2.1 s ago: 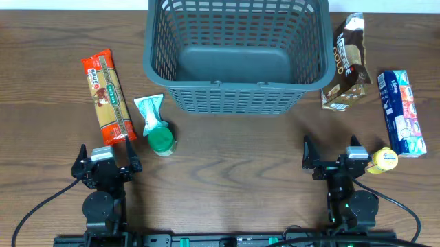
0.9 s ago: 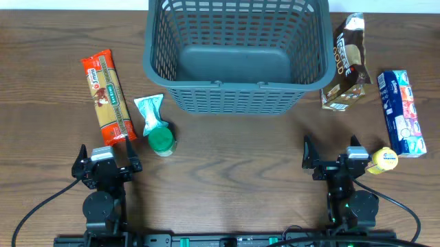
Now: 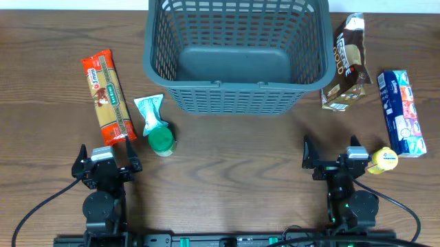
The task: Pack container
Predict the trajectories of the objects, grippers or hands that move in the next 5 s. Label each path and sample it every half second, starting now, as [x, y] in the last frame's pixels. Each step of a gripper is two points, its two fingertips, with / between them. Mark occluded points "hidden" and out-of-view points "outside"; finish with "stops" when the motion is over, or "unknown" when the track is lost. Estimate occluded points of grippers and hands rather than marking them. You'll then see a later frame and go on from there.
robot's right gripper: [312, 140]/[348, 140] [310, 141]/[345, 140] [338, 136]/[378, 141] [363, 76]/[413, 82] [410, 32]/outside [393, 20]/[437, 33] [365, 39]/[402, 45] [345, 59]/[378, 59] [330, 55]/[362, 54] [324, 67]/[354, 70] [339, 68]/[340, 68]

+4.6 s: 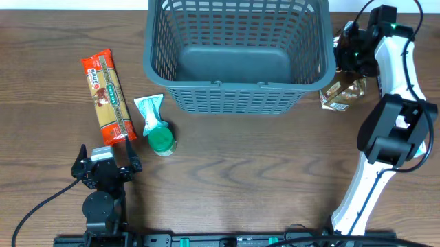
brown Nescafe Gold coffee bag: [346, 66] [346, 65] [361, 56] [393, 36] [342, 37] [282, 35] [264, 41] [258, 50] [256, 52] stops
robot's right gripper: [326, 68]/[349, 71] [339, 68]/[340, 68] [344, 66]/[345, 66] [413, 23]/[415, 23] [352, 24]/[353, 23] [279, 34]/[280, 33] [263, 39]/[263, 38] [255, 50]/[256, 50] [245, 59]/[263, 29] [299, 6]/outside [424, 56]/outside

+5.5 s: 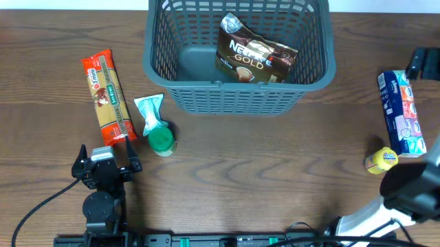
blue Kleenex tissue multipack: [401, 113] [401, 113] [401, 113] [399, 113] [404, 80] [408, 48] [391, 19] [294, 13] [220, 35] [216, 61] [216, 71]
robot's right gripper: [414, 72]/outside [388, 92]/[425, 96] [396, 109]/[429, 119] [377, 116]/[404, 125] [391, 121]/[393, 121] [371, 94]/[373, 94] outside [271, 20]/[273, 16] [224, 48]/[226, 45] [219, 61]/[229, 40] [227, 45]/[255, 16]

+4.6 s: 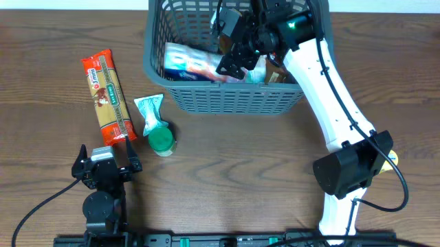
blue Kleenex tissue multipack: [214, 67] [217, 72] [219, 77] stops
robot's right gripper: [217, 68]/[232, 35] [247, 30]/[285, 6] [404, 46]/outside [412, 83]/outside [390, 116]/[409, 149] [385, 141]/[399, 173] [384, 140]/[396, 172] [378, 145]/[389, 176] [377, 147]/[387, 175] [376, 147]/[387, 176] [376, 151]/[384, 176]

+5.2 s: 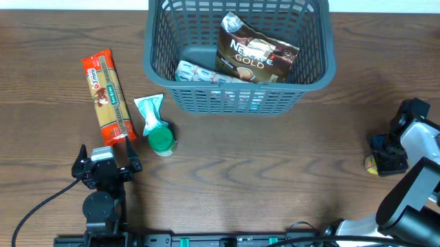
yellow Mentos bottle: [380, 162] [380, 161] [381, 159] [389, 140] [408, 91] hidden hidden hidden hidden [231, 67] [231, 67]
robot's right gripper: [377, 155]/[383, 173] [379, 158]/[383, 170] [380, 158]/[384, 169] [387, 146]/[391, 158] [410, 83]/[416, 95] outside outside [233, 34]/[247, 29] [223, 62]/[235, 57] [217, 68]/[249, 54] outside/[422, 7]

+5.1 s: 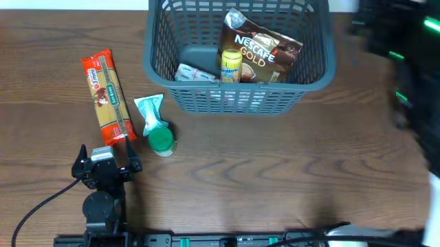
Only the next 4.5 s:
robot's left gripper: [91, 144]/[132, 142] [92, 144]/[132, 142] [91, 144]/[132, 142] [104, 144]/[142, 144] [83, 110]/[128, 107] [111, 104]/[149, 100] [134, 116]/[168, 117] [135, 129]/[168, 130] [139, 136]/[170, 137] [150, 134]/[182, 137]
robot's right gripper: outside outside [433, 41]/outside stops

